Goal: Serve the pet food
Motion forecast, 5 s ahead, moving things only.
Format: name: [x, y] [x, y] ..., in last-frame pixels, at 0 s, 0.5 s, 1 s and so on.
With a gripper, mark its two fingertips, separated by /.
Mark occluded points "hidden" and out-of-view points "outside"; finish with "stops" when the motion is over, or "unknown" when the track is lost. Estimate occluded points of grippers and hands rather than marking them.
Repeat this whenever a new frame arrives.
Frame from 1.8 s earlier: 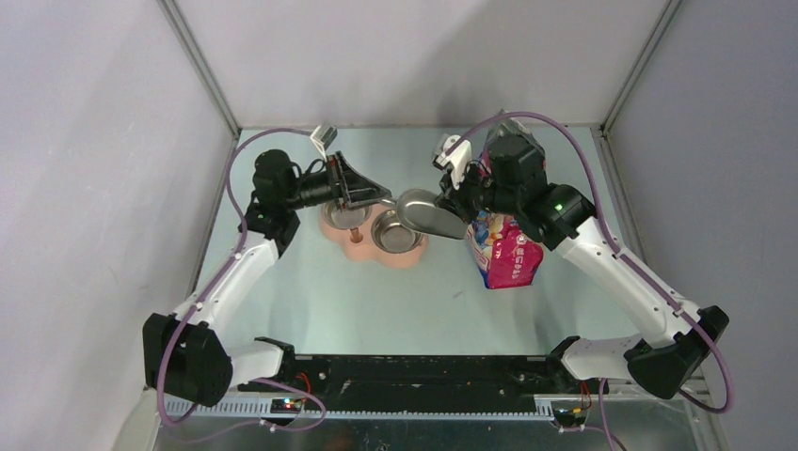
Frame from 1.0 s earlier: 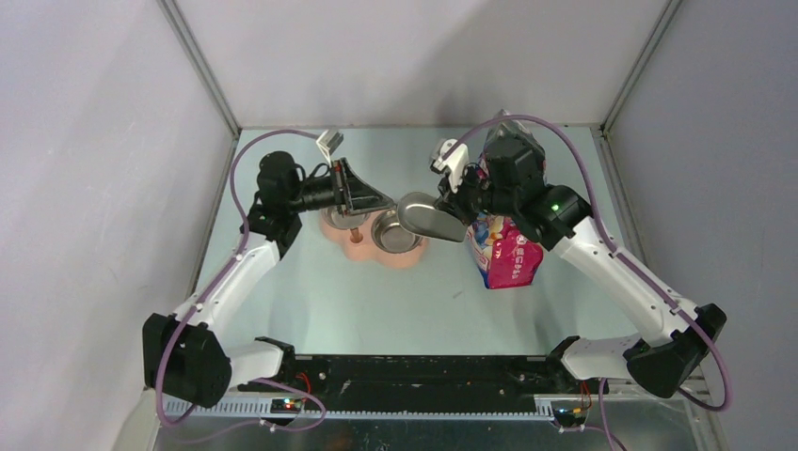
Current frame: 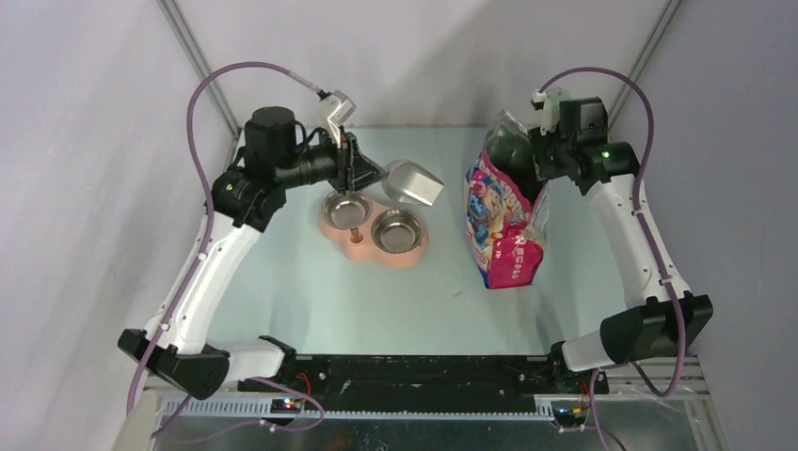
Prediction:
metal scoop: [408, 182] [429, 143] [470, 160] [490, 170] hidden hidden hidden hidden [483, 163] [479, 154] [475, 149]
robot's left gripper: [382, 169]/[387, 173] [406, 125]/[411, 130] [461, 151]/[466, 156] [479, 157]/[484, 161] [478, 175]/[483, 179] [480, 173]/[485, 178] [490, 186]/[494, 192] [485, 188]/[490, 191] [462, 152]/[467, 151] [448, 151]/[451, 148] [431, 138]/[433, 134]
robot's right gripper: [539, 166]/[551, 163] [518, 171]/[518, 171] [507, 172]/[507, 172] [509, 174]/[509, 174] [517, 169]/[526, 165] [551, 167]/[572, 157] [569, 169]/[592, 163] [570, 171]/[591, 168] [574, 174]/[595, 173] stops

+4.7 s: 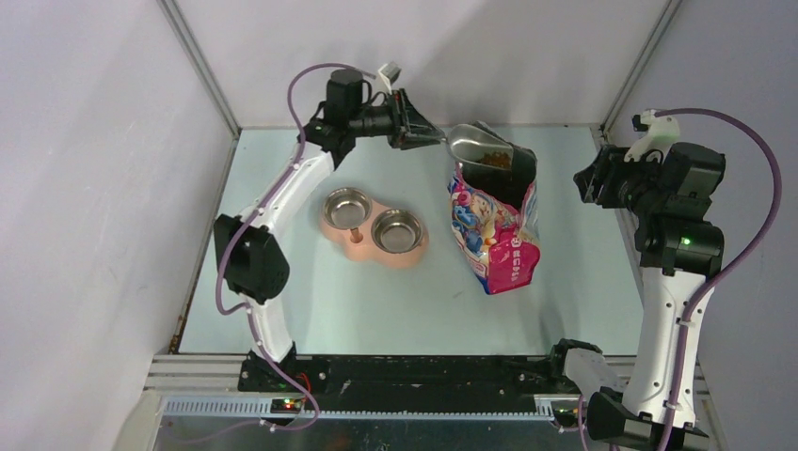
metal scoop: [476, 147] [474, 150] [472, 154] [444, 147] [373, 149] [335, 181] [320, 209] [312, 199] [323, 200] [357, 156] [418, 118]
robot's left gripper: [441, 138]/[443, 135] [433, 153]/[434, 148] [439, 153]/[440, 148] [415, 141]/[415, 136] [337, 151]/[336, 146] [298, 189]/[297, 185] [290, 211]/[292, 207] [283, 199]/[287, 196] [302, 188]/[308, 188] [323, 172]/[329, 175] [399, 99]/[405, 105]
robot's right gripper: [578, 175]/[599, 175] [576, 175]/[597, 175] [576, 178]/[597, 178] [575, 178]/[596, 178] [572, 177]/[593, 177] [569, 181]/[590, 180] [567, 189]/[588, 188] [565, 197]/[586, 196] stops

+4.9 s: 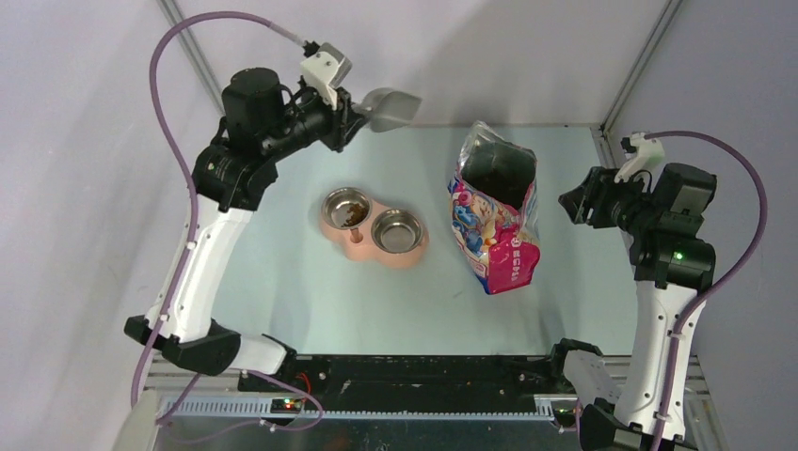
metal scoop: [388, 108] [489, 142] hidden hidden hidden [494, 188] [487, 178] [483, 167] [478, 161] [474, 154] [469, 149]
robot's left gripper: [364, 109]/[371, 114] [465, 130]/[470, 135] [482, 165]/[487, 170] [483, 188]/[487, 193] [483, 196]/[487, 200] [480, 189]/[484, 191] [460, 160]/[464, 160] [452, 158]/[455, 156] [448, 142]/[450, 138] [442, 160]/[442, 155] [439, 146]/[438, 141]
robot's right gripper: [562, 197]/[582, 196] [565, 196]/[587, 195] [567, 197]/[589, 197] [564, 205]/[584, 205] [562, 207]/[583, 207] [565, 205]/[585, 206] [566, 205]/[586, 207] [567, 208]/[587, 210] [568, 212]/[588, 214] stops

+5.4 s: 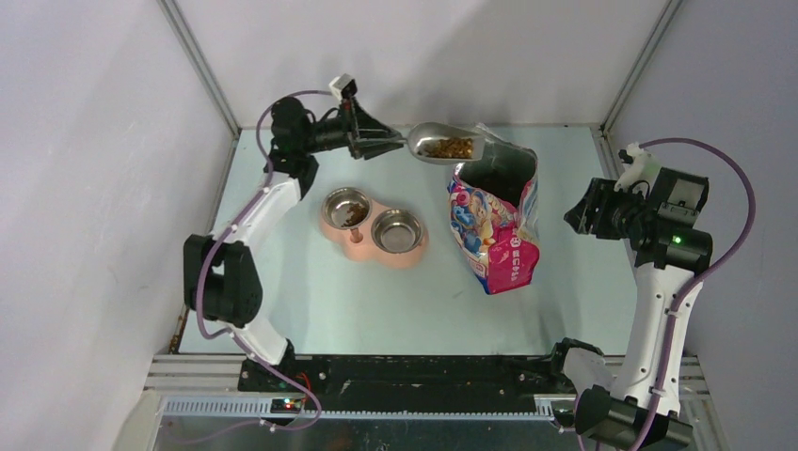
metal scoop: [441, 143] [408, 167] [374, 191] [358, 217] [360, 222] [363, 218] [359, 210] [352, 215] [368, 193] [425, 102] [469, 139]
robot's left gripper: [404, 141]/[403, 136] [365, 165]/[364, 161] [344, 190]/[344, 186] [333, 217]/[335, 214] [342, 211]/[346, 210] [347, 208]/[352, 208] [344, 198]/[349, 200] [334, 210]/[340, 213] [345, 193]/[350, 196] [392, 101]/[397, 103] [454, 135]/[459, 137]

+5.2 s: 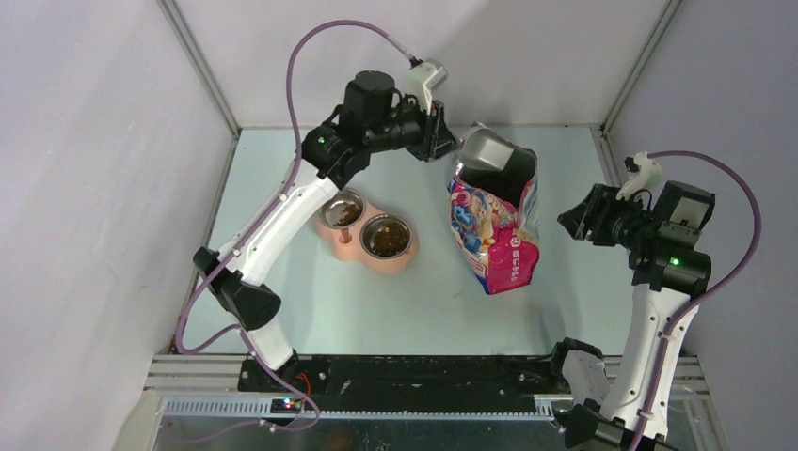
metal scoop: [483, 151] [483, 151] hidden hidden hidden hidden hidden hidden [487, 183] [483, 172] [476, 160]
robot's left gripper: [456, 140]/[461, 144] [455, 141]/[460, 146] [476, 156]/[481, 161] [476, 180]/[480, 186] [484, 189]/[487, 195] [482, 197]/[486, 203] [485, 200]/[488, 204] [478, 193]/[482, 196] [470, 173]/[474, 174] [456, 156]/[460, 156] [449, 149]/[451, 146]
robot's right gripper: [561, 216]/[580, 218] [561, 214]/[581, 216] [561, 216]/[581, 218] [556, 225]/[575, 227] [554, 227]/[573, 229] [554, 228]/[572, 230] [551, 235]/[570, 237] [552, 236]/[571, 237] [553, 237]/[572, 238] [553, 236]/[572, 238] [559, 238]/[580, 239]

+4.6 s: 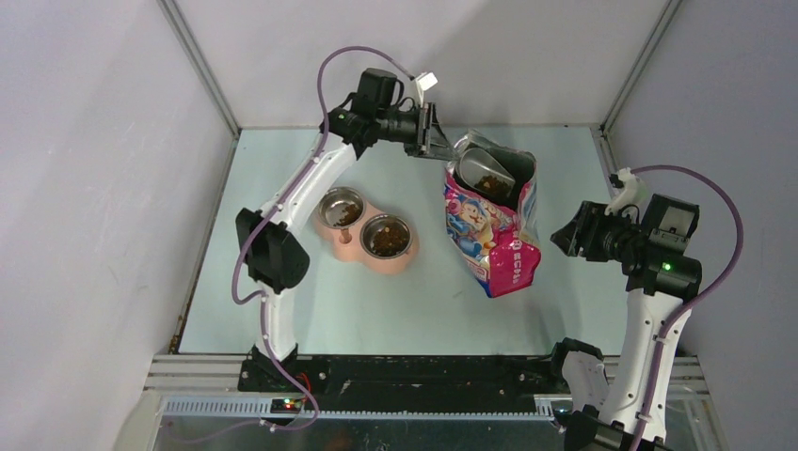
metal scoop: [483, 171] [473, 155] [459, 150] [456, 145] [471, 162] hidden hidden hidden [480, 183] [479, 175] [478, 166]
robot's left gripper: [453, 156]/[457, 156] [442, 145]/[444, 141] [427, 152]/[427, 147] [429, 124]/[431, 123] [442, 150]/[446, 152] [468, 175]/[473, 180] [476, 192]/[480, 197] [473, 196]/[477, 198] [466, 182]/[470, 182] [448, 161]/[451, 159] [440, 154]/[442, 150]
robot's right gripper: [553, 236]/[573, 238] [563, 236]/[584, 238] [568, 235]/[589, 238] [568, 235]/[589, 238] [566, 234]/[587, 236] [560, 238]/[581, 239] [557, 244]/[578, 244] [556, 246]/[578, 245] [554, 246]/[576, 245] [562, 239]/[584, 238] [564, 234]/[586, 233]

